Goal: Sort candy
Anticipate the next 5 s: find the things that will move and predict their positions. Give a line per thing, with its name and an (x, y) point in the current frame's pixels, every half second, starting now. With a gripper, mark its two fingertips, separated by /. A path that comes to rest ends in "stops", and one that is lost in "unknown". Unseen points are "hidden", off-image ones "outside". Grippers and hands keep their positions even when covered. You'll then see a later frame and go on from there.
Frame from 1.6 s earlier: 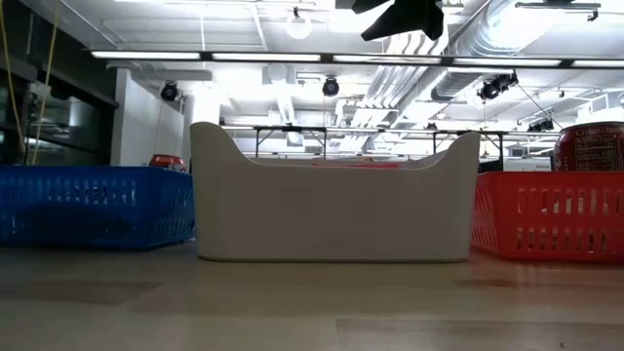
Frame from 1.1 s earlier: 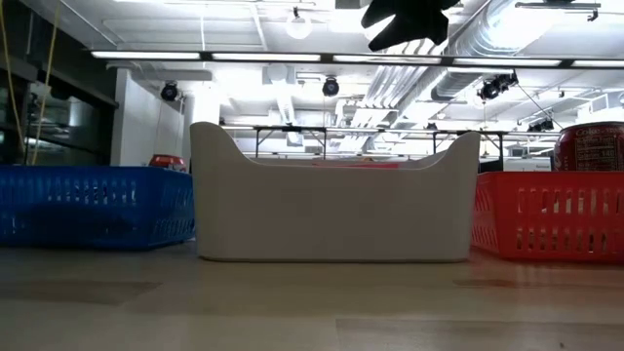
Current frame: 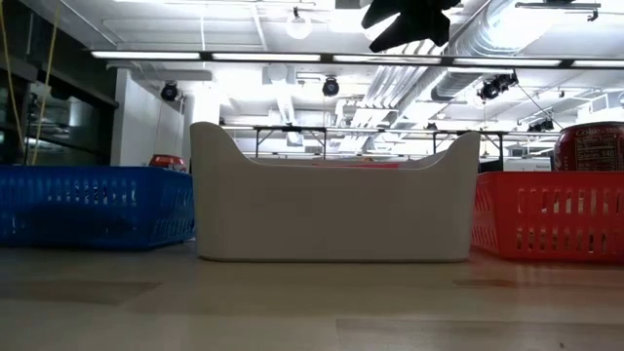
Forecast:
blue and white candy packet: hidden hidden hidden (86, 21) (92, 111) (103, 167) (96, 190) (85, 209) (80, 216) stops
robot's left gripper: outside outside outside (95, 9)/(95, 9) (71, 129)/(71, 129) (86, 196)/(86, 196) (125, 161)/(97, 157) (131, 91)/(89, 63) outside (257, 129)/(269, 123) (244, 194)/(255, 197)
robot's right gripper: (362, 27)/(372, 49) (364, 24)/(372, 48) (366, 21)/(372, 46) outside/(380, 18) outside/(399, 2) outside/(405, 13) outside/(404, 13) outside/(404, 11) outside/(393, 8) (367, 23)/(382, 44) (371, 70)/(384, 80)

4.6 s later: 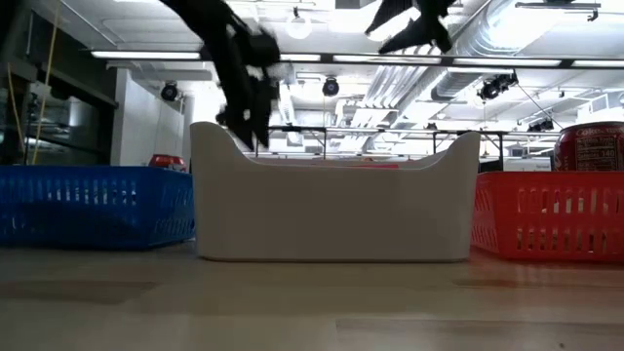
blue and white candy packet: hidden hidden hidden (294, 105) (243, 98) (158, 86) (112, 99) (83, 159) (78, 174) stops
robot's left gripper: (253, 149)/(266, 147) (243, 199)/(254, 203) (243, 217)/(248, 219) (289, 158)/(290, 157) (281, 66)/(281, 66) (186, 86)/(186, 85) (96, 115)/(94, 113) (113, 122)/(81, 110) (174, 48)/(164, 24) (184, 14)/outside (181, 51)/(188, 37)
robot's right gripper: (365, 34)/(379, 52) (371, 72)/(385, 82) (371, 72)/(386, 84) (369, 69)/(385, 83) (377, 39)/(391, 58) (419, 21)/(426, 46) outside/(445, 19) outside/(442, 21) outside/(458, 17) outside outside/(435, 1)

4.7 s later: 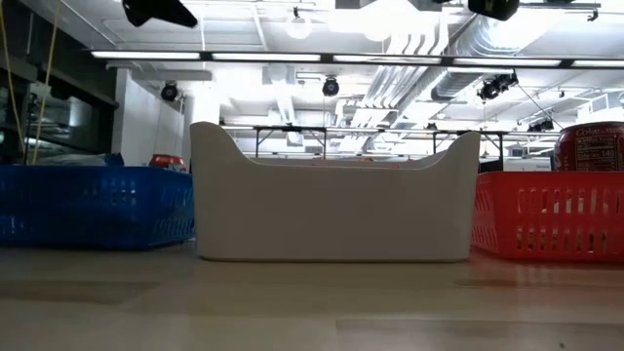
robot's left gripper: (197, 25)/outside (133, 81)/(144, 79) (91, 165)/(103, 169) (112, 176)/(130, 179) (128, 170)/(130, 170) (146, 166)/(146, 166) (171, 169)/(171, 169) (167, 160)/(167, 160) (116, 185)/(117, 185) (126, 191)/(131, 196) (116, 208)/(124, 216)
robot's right gripper: outside outside/(439, 7) outside/(431, 18) outside/(422, 17) stops

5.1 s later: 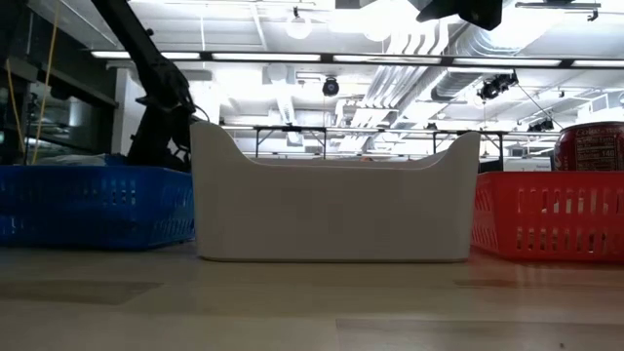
beige wrapped candy: hidden hidden (170, 115) (183, 100) hidden (463, 54) hidden hidden hidden hidden hidden
robot's left gripper: (120, 210)/(127, 217) (113, 205)/(113, 206) (155, 139)/(155, 139) (227, 59)/(227, 59) (384, 0)/(384, 0) (481, 61)/(481, 61) (472, 92)/(483, 83) (310, 59)/(320, 48) (193, 100)/(209, 95) (173, 181)/(193, 179) (150, 196)/(171, 198)
robot's right gripper: outside/(418, 20) outside/(418, 20) outside/(412, 18) outside/(402, 4) outside outside outside outside outside/(420, 12) (398, 47)/(410, 60) (394, 68)/(405, 79)

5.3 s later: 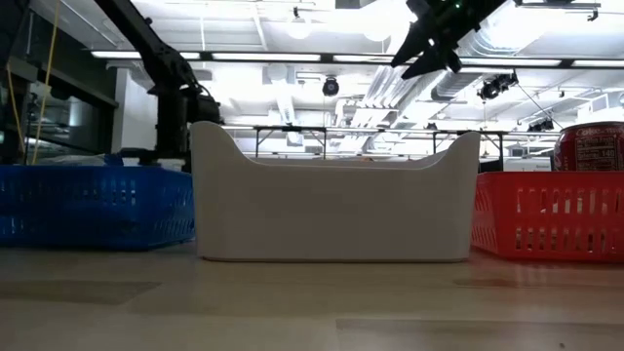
blue and white candy bar: hidden hidden hidden (223, 89) (144, 138) hidden hidden hidden hidden hidden hidden
robot's left gripper: (160, 195)/(181, 195) (152, 212)/(171, 214) (180, 184)/(180, 184) (210, 102)/(210, 102) (101, 145)/(101, 145) (98, 187)/(96, 187) (110, 168)/(80, 162) (220, 73)/(215, 62) (264, 70)/(276, 57) (248, 80)/(261, 72) (239, 105)/(251, 97)
robot's right gripper: (391, 66)/(401, 78) (386, 59)/(396, 71) (387, 60)/(398, 72) (387, 59)/(395, 71) (378, 31)/(383, 52) (374, 3)/(380, 32) outside/(388, 14) (414, 51)/(430, 71) (440, 155)/(461, 164) (445, 187)/(466, 194) (476, 205)/(498, 207)

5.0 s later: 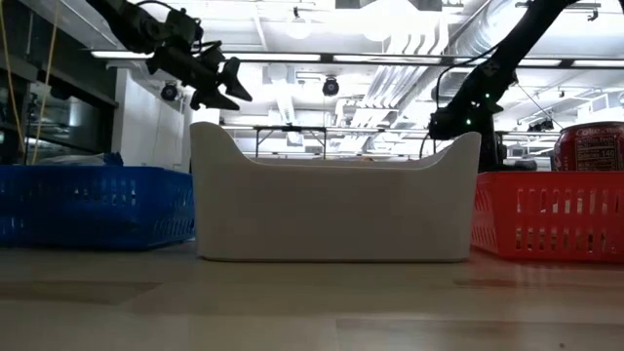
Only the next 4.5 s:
robot's left gripper: (239, 105)/(251, 97) (240, 105)/(251, 97) (238, 110)/(249, 101) (242, 108)/(252, 98) (242, 107)/(252, 97) (243, 106)/(253, 97) (243, 106)/(253, 97) (245, 106)/(255, 94) (304, 60)/(306, 36) outside
robot's right gripper: (476, 205)/(498, 207) (483, 215)/(503, 214) (484, 221)/(501, 219) (471, 221)/(472, 221) (437, 212)/(437, 212) (443, 206)/(450, 206) (444, 219)/(468, 222) (456, 218)/(458, 219) (418, 129)/(419, 129) (387, 63)/(387, 63)

